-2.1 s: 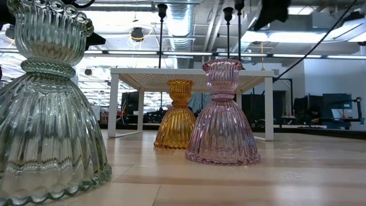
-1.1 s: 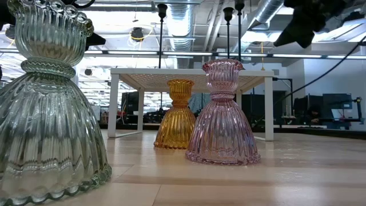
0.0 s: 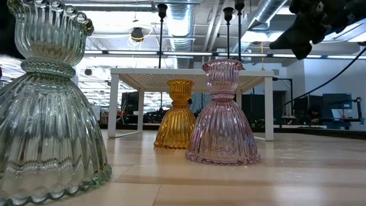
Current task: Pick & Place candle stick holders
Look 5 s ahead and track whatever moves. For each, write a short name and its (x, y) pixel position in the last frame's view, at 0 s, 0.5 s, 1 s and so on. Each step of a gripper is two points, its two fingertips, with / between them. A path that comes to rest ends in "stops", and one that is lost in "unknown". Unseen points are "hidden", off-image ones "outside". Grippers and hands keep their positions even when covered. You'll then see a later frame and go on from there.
robot's left gripper: outside outside outside outside outside outside outside outside (1, 71)/outside (75, 51)/(73, 50) (146, 25)/(146, 25)
robot's right gripper: (271, 47)/(271, 47) (268, 41)/(268, 41) (264, 36)/(264, 36) (264, 37)/(264, 37) (264, 37)/(264, 37) (264, 37)/(264, 37) (264, 37)/(264, 37) (264, 37)/(264, 37) (264, 37)/(264, 37) (267, 43)/(267, 43) (270, 50)/(270, 50)

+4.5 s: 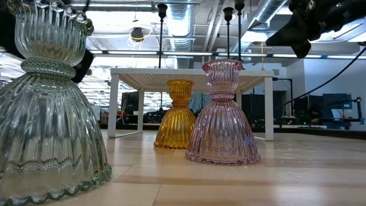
black metal candlestick: hidden hidden (146, 23) (148, 33) (152, 39) stops
robot's left gripper: (75, 51)/(73, 50) (146, 25)/(146, 25) (155, 23)/(155, 22) (156, 48)/(156, 48) (156, 53)/(157, 53) (160, 56)/(161, 56) (160, 58)/(161, 56) (159, 57)/(161, 53) (143, 42)/(144, 35) (129, 45)/(129, 42) (134, 28)/(134, 28)
robot's right gripper: (267, 43)/(267, 43) (270, 50)/(270, 50) (270, 50)/(270, 50) (270, 50)/(270, 50) (270, 50)/(270, 50) (270, 49)/(270, 49) (270, 50)/(270, 50) (271, 52)/(271, 52) (271, 52)/(271, 52) (279, 58)/(279, 58) (267, 73)/(267, 73)

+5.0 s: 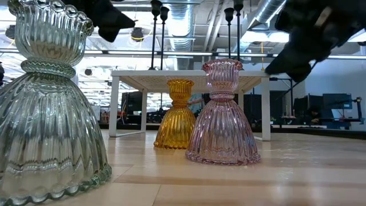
pink glass candle holder: (222, 117) (222, 117) (222, 117) (222, 117) (222, 117) (222, 117) (222, 117) (222, 117) (220, 116) (217, 95) (207, 40)
robot's left gripper: (134, 28)/(134, 28) (133, 27)/(133, 27) (133, 27)/(133, 27) (120, 8)/(119, 8) (90, 10)/(90, 10) (88, 10)/(87, 10) outside outside stops
robot's right gripper: (267, 73)/(267, 73) (258, 84)/(258, 84) (257, 83)/(257, 83) (259, 61)/(259, 61) (267, 40)/(267, 40) (269, 57)/(269, 57) (249, 77)/(243, 87) (221, 94)/(214, 116) (212, 97)/(207, 114) (206, 83)/(204, 93) (198, 15)/(200, 26)

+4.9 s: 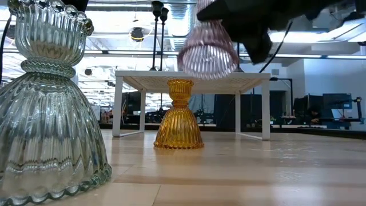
pink glass candle holder: (209, 39) (200, 42) (196, 44) (200, 48) (202, 54) stops
robot's right gripper: (200, 23)/(202, 34) (192, 25)/(196, 32) (191, 32)/(197, 37) (195, 36)/(200, 40) (198, 46)/(203, 50) (195, 50)/(203, 55) (194, 51)/(205, 57) (189, 42)/(202, 51) (186, 34)/(199, 43) (188, 30)/(201, 38) (185, 10)/(198, 21)

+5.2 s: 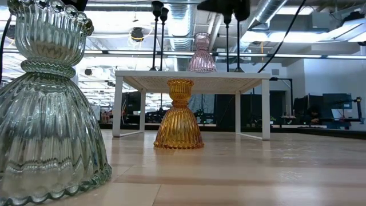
pink glass candle holder: (202, 56) (202, 56) (202, 56) (202, 56) (203, 58) (204, 61) (205, 65) stops
robot's left gripper: outside outside outside outside outside outside outside outside outside outside (85, 21)/(85, 21)
robot's right gripper: outside/(197, 6) outside (205, 36)/(205, 37) (197, 69)/(197, 69) (197, 54)/(197, 54) (199, 64)/(199, 64) (198, 63)/(198, 63) (186, 37)/(186, 37) (217, 25)/(217, 25) (259, 39)/(259, 39) (272, 56)/(272, 56)

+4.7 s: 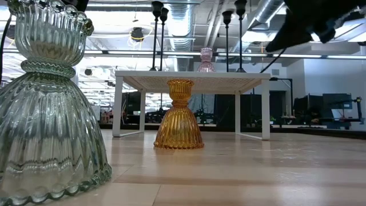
robot's left gripper: outside (104, 29)/(104, 29) (143, 43)/(143, 43) (139, 59)/(139, 59) (157, 38)/(157, 38) (195, 37)/(195, 37) (211, 40)/(211, 40) (222, 48)/(222, 48) (214, 54)/(214, 54) (208, 58)/(208, 58) (203, 53)/(203, 53)
robot's right gripper: (267, 49)/(267, 49) (271, 60)/(271, 60) (261, 60)/(261, 60) (245, 55)/(245, 55) (240, 61)/(240, 61) (242, 59)/(242, 59) (244, 56)/(244, 56) stops

